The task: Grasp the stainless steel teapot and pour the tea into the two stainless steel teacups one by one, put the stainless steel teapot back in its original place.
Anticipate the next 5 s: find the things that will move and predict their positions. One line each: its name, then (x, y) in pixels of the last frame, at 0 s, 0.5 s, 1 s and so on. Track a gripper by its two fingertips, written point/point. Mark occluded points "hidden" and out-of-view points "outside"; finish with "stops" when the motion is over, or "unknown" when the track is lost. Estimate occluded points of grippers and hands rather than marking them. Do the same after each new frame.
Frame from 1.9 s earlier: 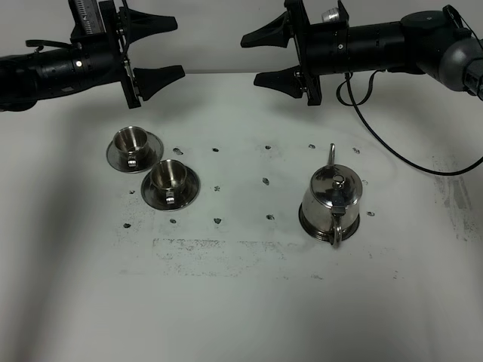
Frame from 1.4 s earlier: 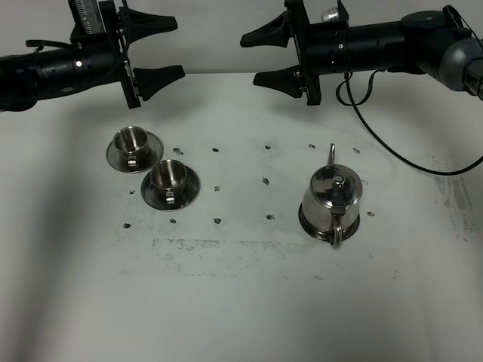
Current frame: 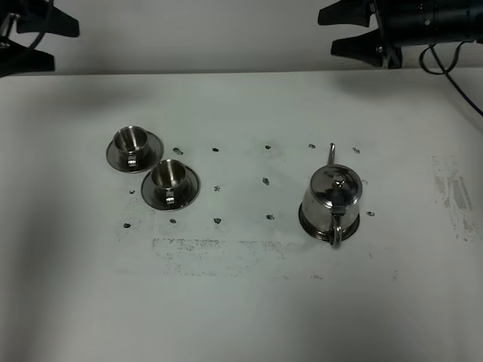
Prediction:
right gripper: (318, 17)/(331, 48) (322, 22)/(337, 50) (322, 21)/(337, 49) (322, 20)/(337, 49) (322, 20)/(337, 48) (322, 20)/(337, 48) (322, 20)/(337, 48) (322, 19)/(338, 48) (323, 19)/(338, 46) outside (394, 94)/(444, 85)

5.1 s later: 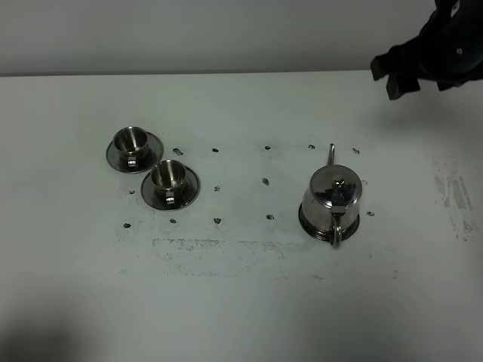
right gripper: (394, 94)/(444, 85) (411, 177)/(463, 173) (359, 237)/(409, 237) (296, 245)/(346, 246) (285, 246)/(334, 247) (290, 246)/(338, 244) (305, 247)/(353, 243) (324, 254)/(371, 247) (343, 260)/(389, 251) (343, 256)/(390, 242) (335, 246)/(381, 230)

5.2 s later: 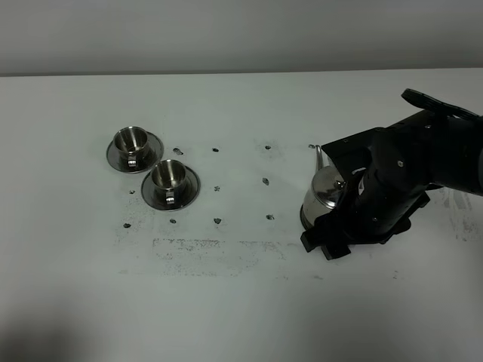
right gripper: (331, 241)/(377, 226) (335, 237)/(382, 220) (340, 233)/(385, 217) (338, 230)/(383, 215) (340, 229)/(386, 214) (341, 229)/(386, 214) (339, 228)/(384, 213) (337, 228)/(382, 213) stops

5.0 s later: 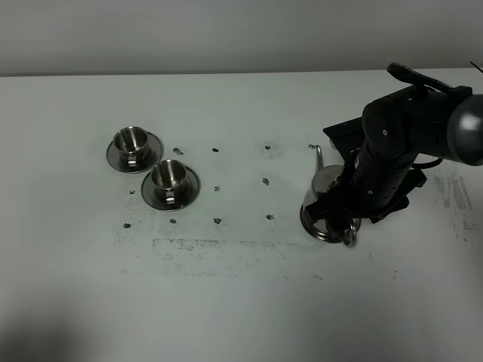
stainless steel teapot: (334, 198) (334, 197) (333, 195) (332, 193) (314, 168) (286, 131) (255, 111) (222, 90) (209, 104) (204, 106) (198, 109)
right gripper: (335, 228)/(380, 213) (352, 225)/(359, 222) (351, 223)/(359, 220) (350, 220)/(358, 217) (335, 195)/(342, 192) (312, 158)/(318, 153) (285, 132)/(291, 127) (258, 103)/(262, 97) (246, 111)/(249, 104) (240, 110)/(242, 103) (235, 110)/(236, 102)

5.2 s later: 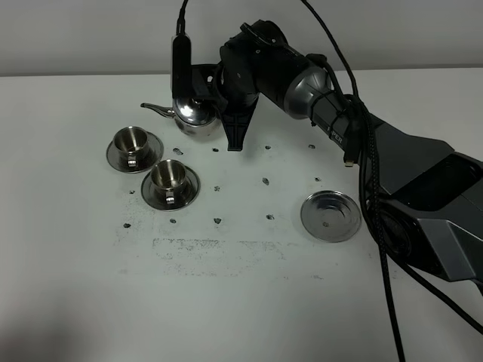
stainless steel teapot: (196, 110) (187, 115) (190, 112) (192, 106) (192, 105) (193, 104) (195, 100) (192, 97) (184, 102) (182, 101) (180, 106)
right gripper: (232, 109)/(233, 102) (224, 113)/(224, 105) (226, 108)/(226, 101) (227, 102)/(226, 94) (226, 99)/(225, 92) (226, 97)/(224, 89) (229, 95)/(227, 87) (227, 94)/(225, 86) (217, 96)/(216, 88) (213, 93)/(211, 86) (210, 95)/(208, 89)

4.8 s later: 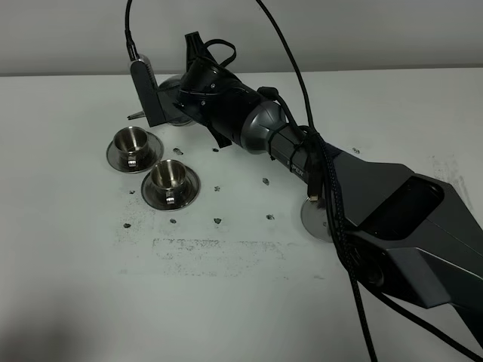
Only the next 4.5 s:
stainless steel teapot: (180, 100) (180, 112) (179, 112) (177, 109) (177, 107) stops
right gripper: (211, 91)/(209, 84) (209, 100)/(206, 93) (207, 100)/(204, 93) (205, 96)/(202, 89) (205, 94)/(202, 87) stops

